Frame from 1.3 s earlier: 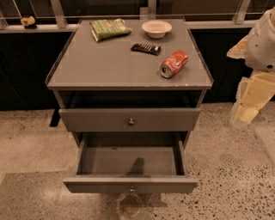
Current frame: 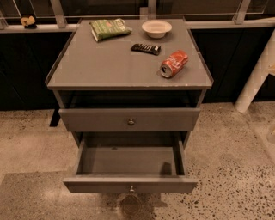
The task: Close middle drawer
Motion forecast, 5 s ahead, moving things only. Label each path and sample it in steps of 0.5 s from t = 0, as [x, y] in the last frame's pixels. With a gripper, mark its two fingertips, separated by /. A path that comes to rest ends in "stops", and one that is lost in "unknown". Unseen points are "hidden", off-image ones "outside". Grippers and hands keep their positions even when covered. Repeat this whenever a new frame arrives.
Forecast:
robot gripper: [268, 70]/[272, 140] [239, 92]/[245, 159] [214, 116]/[219, 181] [209, 136]/[210, 198] [208, 151]/[208, 208] [211, 163]/[211, 214] [213, 174]/[213, 218] [206, 191]/[206, 218] [198, 200]/[198, 218] [192, 200]/[192, 218] [190, 192]/[190, 218]

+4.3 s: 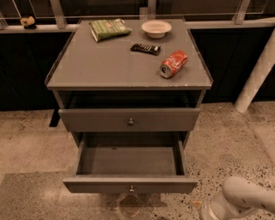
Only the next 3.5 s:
gray drawer with metal knob: [131, 162] [131, 159] [131, 157] [131, 154] [131, 150] [131, 144] [132, 136] [132, 130]
robot gripper: [192, 203]/[192, 218] [191, 195]/[191, 218] [189, 186]/[189, 218] [187, 179]/[188, 217] [184, 174]/[185, 211] [180, 168]/[183, 202] [180, 156]/[181, 188] [180, 149]/[180, 177]

